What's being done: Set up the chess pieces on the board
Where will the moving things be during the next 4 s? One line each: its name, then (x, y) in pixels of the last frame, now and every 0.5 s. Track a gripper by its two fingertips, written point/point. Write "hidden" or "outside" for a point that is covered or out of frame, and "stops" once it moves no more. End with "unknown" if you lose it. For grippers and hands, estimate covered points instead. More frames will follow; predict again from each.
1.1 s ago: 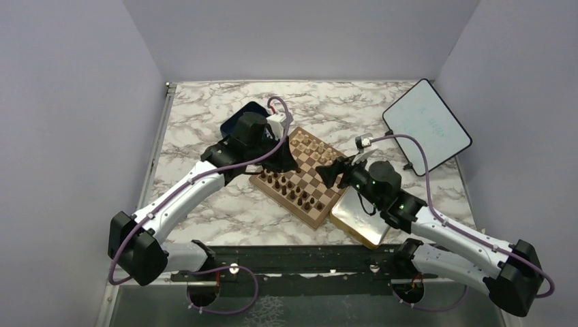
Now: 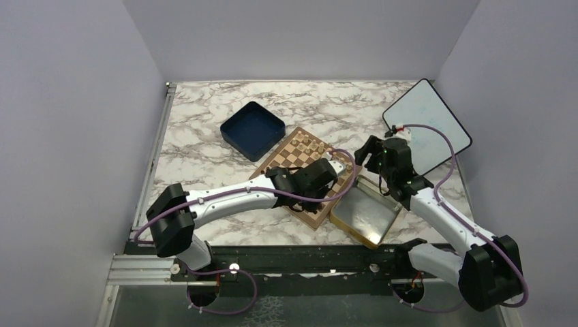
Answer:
robot's left gripper: (316, 204)/(317, 205) (315, 209)/(316, 210) (315, 210)/(316, 211) (316, 210)/(317, 211) (316, 210)/(317, 211) (315, 209)/(319, 213) (315, 194)/(325, 201) (281, 145)/(302, 150) (246, 158)/(272, 162)
robot's right gripper: (357, 152)/(375, 158) (360, 151)/(377, 157) (360, 150)/(377, 157) (360, 150)/(377, 156) (360, 151)/(377, 157) (359, 152)/(377, 158) (357, 153)/(374, 159) (344, 162)/(364, 165) (355, 167)/(375, 166)

